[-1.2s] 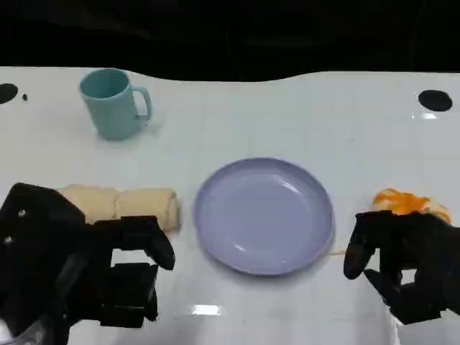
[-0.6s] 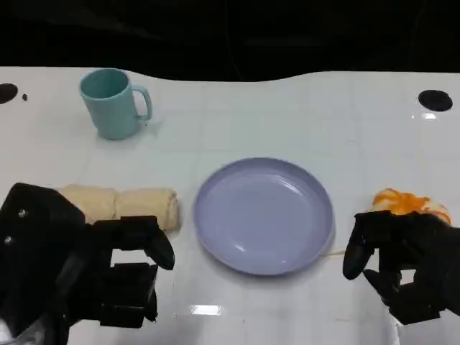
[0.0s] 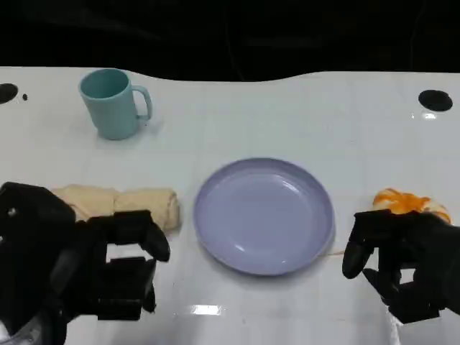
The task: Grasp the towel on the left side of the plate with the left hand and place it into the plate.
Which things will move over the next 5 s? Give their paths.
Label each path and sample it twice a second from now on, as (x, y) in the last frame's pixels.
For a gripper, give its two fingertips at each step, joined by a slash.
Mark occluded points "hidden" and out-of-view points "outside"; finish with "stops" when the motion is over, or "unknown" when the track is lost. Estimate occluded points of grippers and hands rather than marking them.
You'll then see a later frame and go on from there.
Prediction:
rolled beige towel: (114, 210) (114, 210) (114, 210) (114, 210) (113, 210) (115, 203) (130, 169) (173, 169) (233, 192) (253, 209) (247, 221)
left gripper: (155, 259)/(165, 259) (154, 248)/(167, 203) (131, 239)/(149, 165) (118, 230)/(136, 163) (118, 228)/(134, 178) (121, 220)/(134, 182) (136, 189)/(149, 146) (176, 189)/(192, 144) (232, 211)/(254, 167) (255, 228)/(281, 173) (253, 238)/(281, 170)
right gripper: (364, 270)/(349, 277) (358, 270)/(343, 278) (355, 271)/(340, 279) (356, 273)/(340, 280) (355, 275)/(340, 282) (355, 276)/(340, 283) (357, 276)/(342, 283) (358, 277)/(343, 284) stops

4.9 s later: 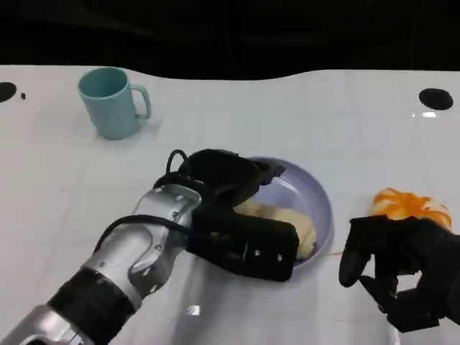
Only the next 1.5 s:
left gripper: (255, 239)/(284, 169) (244, 232)/(270, 177) (200, 232)/(222, 204) (157, 232)/(175, 232)

